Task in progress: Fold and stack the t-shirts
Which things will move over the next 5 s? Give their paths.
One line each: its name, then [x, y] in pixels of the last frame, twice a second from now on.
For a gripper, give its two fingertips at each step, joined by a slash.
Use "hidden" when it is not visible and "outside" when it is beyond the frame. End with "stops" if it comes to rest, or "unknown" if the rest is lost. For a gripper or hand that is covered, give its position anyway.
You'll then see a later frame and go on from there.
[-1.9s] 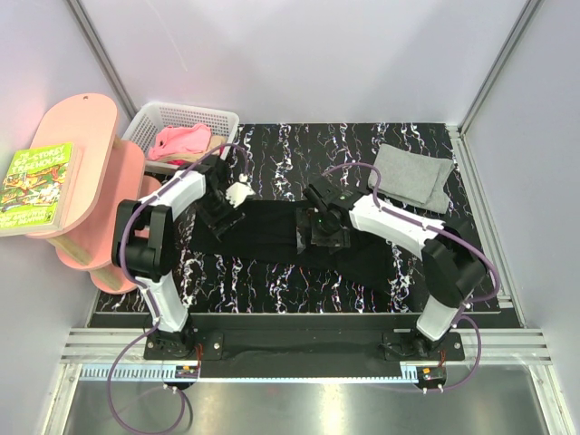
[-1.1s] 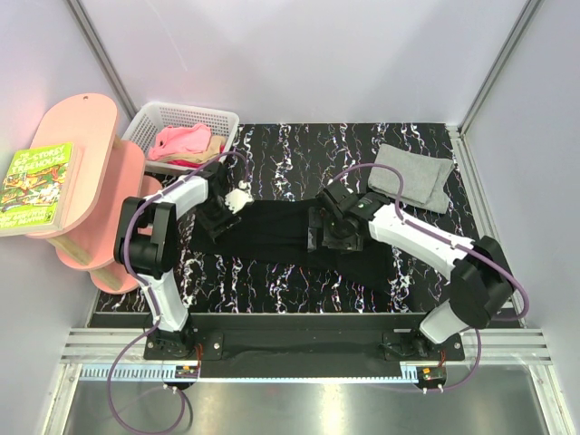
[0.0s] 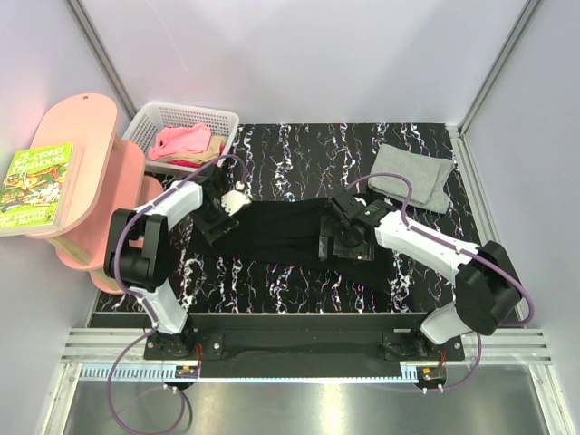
robot's left gripper: [202, 227]/[213, 243] [200, 233]/[211, 250] [203, 237]/[207, 243] [204, 238]/[205, 240] [203, 235]/[204, 237] [201, 232]/[203, 236] [206, 211]/[210, 216] [193, 199]/[208, 221] [204, 213]/[218, 236] [203, 223]/[217, 246] [204, 259]/[215, 283]
robot's right gripper: [324, 258]/[354, 260] [325, 258]/[355, 261] [326, 259]/[356, 262] [328, 262]/[358, 265] [336, 276]/[366, 281] [334, 278]/[364, 282] [332, 272]/[362, 277] [337, 265]/[367, 271] [337, 251]/[365, 256] [345, 242]/[373, 250] [345, 212]/[372, 219]

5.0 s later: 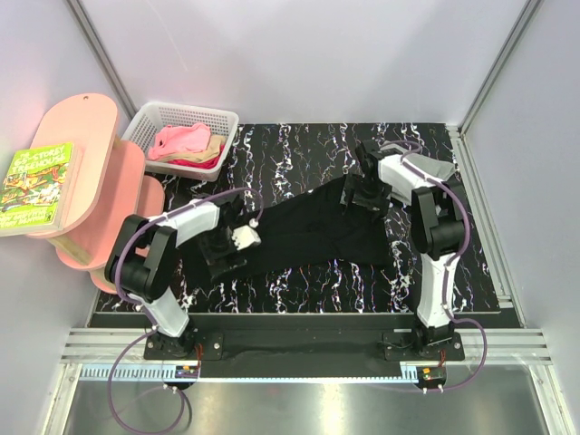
black t-shirt: [293, 235] [285, 229] [283, 228] [283, 227] [283, 227] [284, 229] [282, 245] [278, 254] [278, 254] [278, 253] [278, 246]
robot's left gripper: [203, 255]/[214, 279] [219, 281]/[225, 304] [209, 237]/[222, 259] [208, 238]/[223, 260] [213, 264]/[224, 286] [220, 272]/[230, 294] [191, 263]/[205, 282] [189, 261]/[202, 281] [189, 261]/[202, 281] [186, 257]/[199, 278] [186, 256]/[199, 277]
robot's right gripper: [346, 213]/[372, 221] [334, 190]/[359, 197] [336, 171]/[362, 177] [339, 166]/[367, 171] [338, 182]/[362, 183] [344, 200]/[368, 202] [349, 244]/[375, 248] [345, 234]/[373, 236] [351, 236]/[365, 237] [355, 236]/[355, 236] [352, 203]/[352, 203]

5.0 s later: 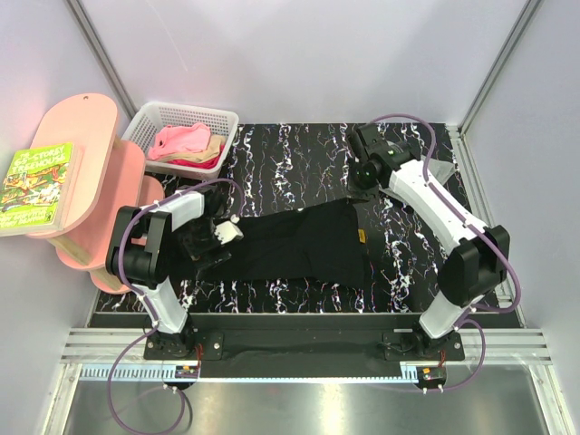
black t-shirt: [278, 247] [278, 239] [277, 240] [277, 242] [276, 242] [276, 243] [276, 243] [276, 243] [276, 243] [282, 240] [286, 228]
robot's left gripper: [186, 256]/[198, 277] [185, 255]/[198, 277] [185, 255]/[197, 277] [185, 255]/[197, 277] [185, 254]/[198, 277] [185, 254]/[198, 276] [193, 253]/[204, 276] [192, 250]/[204, 273] [186, 250]/[199, 273] [186, 253]/[199, 275] [212, 261]/[220, 285]
robot's right gripper: [351, 201]/[351, 201] [351, 183]/[351, 183] [348, 216]/[375, 219] [329, 202]/[356, 212] [316, 248]/[341, 261] [324, 254]/[349, 267] [341, 213]/[367, 224] [311, 205]/[338, 215] [304, 243]/[329, 255] [314, 240]/[337, 255] [326, 198]/[349, 211]

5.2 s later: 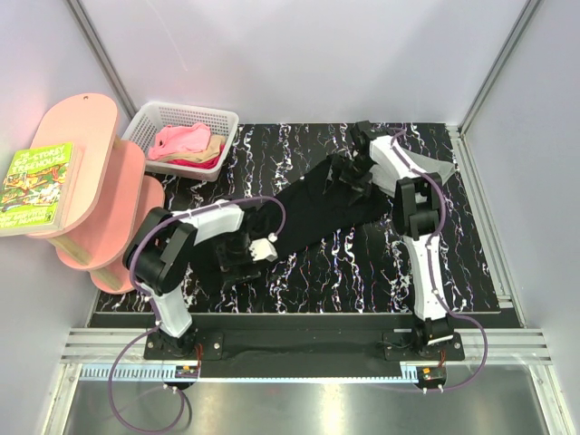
black t-shirt: [286, 223] [288, 224] [288, 229] [288, 230] [296, 224] [306, 216] stops
robot's left gripper: [218, 265]/[225, 290] [230, 271]/[237, 295] [208, 213]/[226, 235] [191, 203]/[214, 217] [164, 185]/[191, 193] [153, 185]/[180, 192] [139, 184]/[167, 190] [147, 183]/[172, 191] [160, 192]/[183, 201] [161, 194]/[184, 204] [163, 197]/[186, 207]
robot's right gripper: [326, 194]/[350, 205] [339, 189]/[364, 194] [324, 173]/[353, 175] [285, 223]/[312, 223] [308, 212]/[334, 218] [315, 203]/[342, 202] [254, 272]/[277, 249] [247, 290]/[264, 264] [245, 272]/[257, 258] stops

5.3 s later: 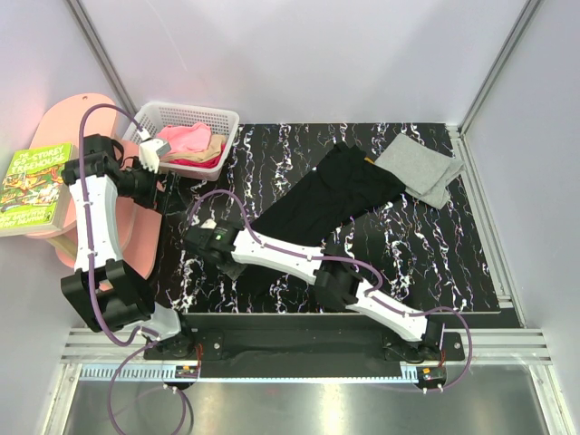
black t-shirt: [308, 215] [308, 215] [308, 215] [305, 218] [305, 218] [305, 218] [304, 219] [294, 227] [300, 222] [307, 220] [310, 218]
robot's right gripper: [242, 272]/[250, 264] [244, 270]/[245, 268] [238, 273]/[238, 273] [225, 289]/[245, 266] [230, 298]/[246, 271] [232, 288]/[244, 272] [237, 275]/[239, 273] [223, 282]/[225, 281] [242, 255]/[244, 253] [280, 243]/[282, 242] [294, 227]/[296, 227]

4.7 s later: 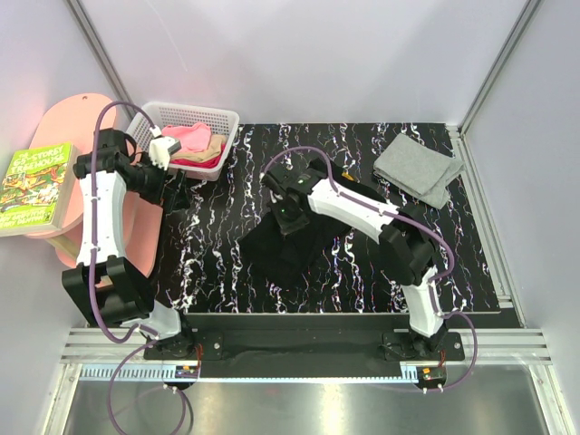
black t-shirt: [309, 219] [311, 218] [311, 217] [311, 217] [311, 217] [311, 217] [311, 217] [309, 219] [308, 220] [298, 223] [285, 224]
robot's right gripper: [286, 238]/[288, 237] [296, 225]/[301, 223] [310, 215]/[336, 204] [255, 233]/[282, 222] [282, 259]/[309, 253] [293, 246]/[320, 244] [261, 278]/[278, 253] [276, 265]/[290, 241] [280, 257]/[280, 257] [231, 258]/[231, 258] [275, 229]/[275, 229]

